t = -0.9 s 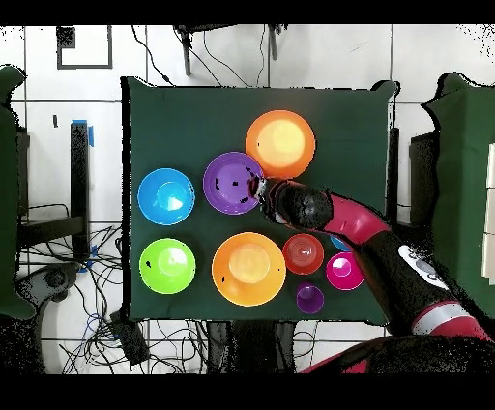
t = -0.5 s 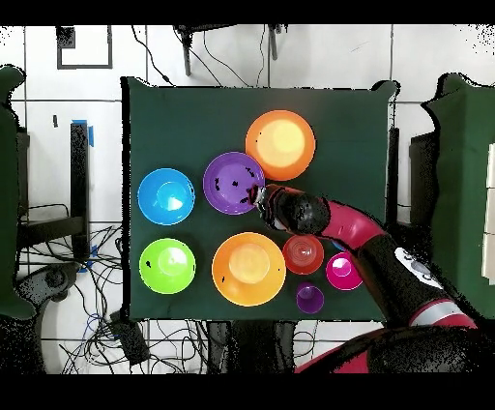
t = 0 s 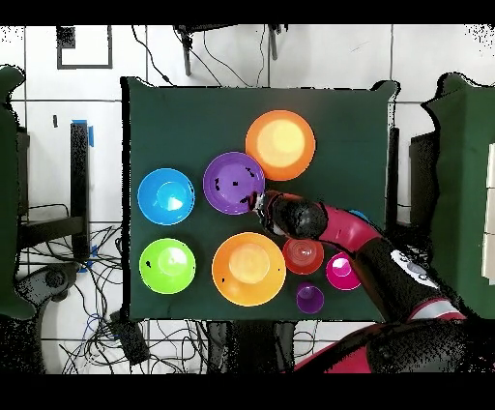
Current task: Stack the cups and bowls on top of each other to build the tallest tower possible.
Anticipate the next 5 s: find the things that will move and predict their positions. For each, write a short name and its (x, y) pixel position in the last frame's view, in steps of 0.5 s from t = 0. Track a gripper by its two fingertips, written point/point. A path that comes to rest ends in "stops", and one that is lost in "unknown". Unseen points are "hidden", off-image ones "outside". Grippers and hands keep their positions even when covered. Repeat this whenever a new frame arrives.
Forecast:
purple bowl: (234, 183) (235, 186) (231, 193) (237, 195) stops
gripper: (251, 197)/(263, 200) (251, 203)/(256, 205) (254, 201)/(254, 201) (265, 198)/(265, 198) (275, 186)/(275, 186) (273, 175)/(278, 177) (267, 176)/(280, 181) (264, 186)/(276, 190) (270, 184)/(283, 188) (271, 182)/(284, 186) (266, 183)/(279, 187)

